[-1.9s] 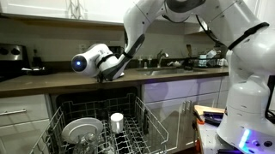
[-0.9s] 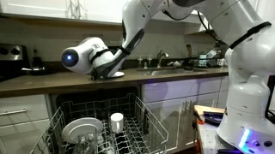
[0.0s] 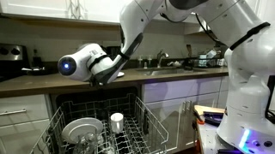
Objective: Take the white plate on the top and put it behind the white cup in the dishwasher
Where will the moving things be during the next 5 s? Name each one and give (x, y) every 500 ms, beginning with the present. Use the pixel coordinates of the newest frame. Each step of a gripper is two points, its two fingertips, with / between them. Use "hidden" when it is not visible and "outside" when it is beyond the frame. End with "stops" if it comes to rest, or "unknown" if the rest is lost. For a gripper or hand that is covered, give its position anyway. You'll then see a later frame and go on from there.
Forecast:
gripper: (97, 77)/(96, 78) (94, 76)/(94, 77) (92, 74)/(92, 75) (86, 73)/(86, 74) (84, 72)/(84, 73) (85, 73)/(85, 74) (85, 71)/(85, 72) (85, 69)/(85, 71) (85, 68)/(85, 70) (86, 74)/(85, 76) (87, 75)/(87, 76)

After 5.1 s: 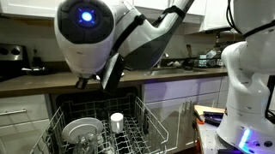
white plate: (87, 72) (85, 80) (83, 89) (82, 97) (84, 100) (88, 107) (93, 115) (98, 118) (100, 120) (102, 122) (110, 128)
gripper: (87, 76)/(86, 77) (78, 78)/(77, 80) (69, 81)/(68, 83) (77, 93)/(76, 94) (77, 94)/(77, 95) (81, 102)/(80, 103) (89, 109)/(88, 110) (91, 111)/(90, 112) (91, 111)/(90, 112) (94, 114)/(94, 115) (102, 122)/(102, 123)

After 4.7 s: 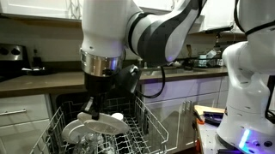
white plate: (103, 123) (113, 130) (115, 130) (116, 131) (122, 131) (128, 132) (130, 131) (129, 131) (131, 132) (135, 130) (136, 128)
gripper: (96, 117)/(95, 118) (106, 123)/(105, 124) (108, 122)/(108, 124) (109, 123)/(108, 124) (118, 127)/(117, 128) (125, 128)/(125, 129) (128, 123)/(129, 124) (128, 122)/(128, 123) (129, 124)/(130, 125) (133, 121)/(134, 121) (134, 120)/(135, 120)

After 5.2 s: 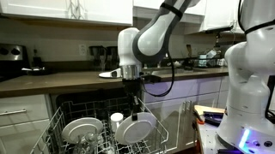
white plate: (136, 128) (134, 125) (134, 125) (135, 127) (136, 126) (136, 125) (133, 124) (129, 122) (125, 123) (122, 125) (121, 127)
gripper: (134, 120)/(135, 120) (133, 116)/(133, 116) (133, 115)/(133, 116) (134, 118)/(135, 118) (135, 118)/(135, 119) (135, 117)/(135, 118) (132, 113)/(132, 114) (128, 112)/(129, 113) (123, 115)/(123, 115) (120, 116)/(120, 117) (119, 118)/(119, 119)

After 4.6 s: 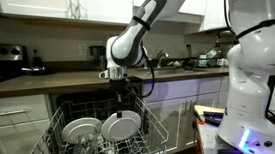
white plate: (121, 126) (121, 127) (121, 128) (122, 131) (123, 131) (123, 133) (122, 133) stops
gripper: (119, 117)/(120, 117) (119, 118)/(119, 119) (119, 120)/(119, 120) (120, 122)/(120, 123) (121, 123)/(121, 123) (122, 125)/(122, 125) (119, 126)/(119, 126) (119, 125)/(119, 127) (120, 126)/(121, 129) (120, 122)/(121, 125) (122, 113)/(123, 118)

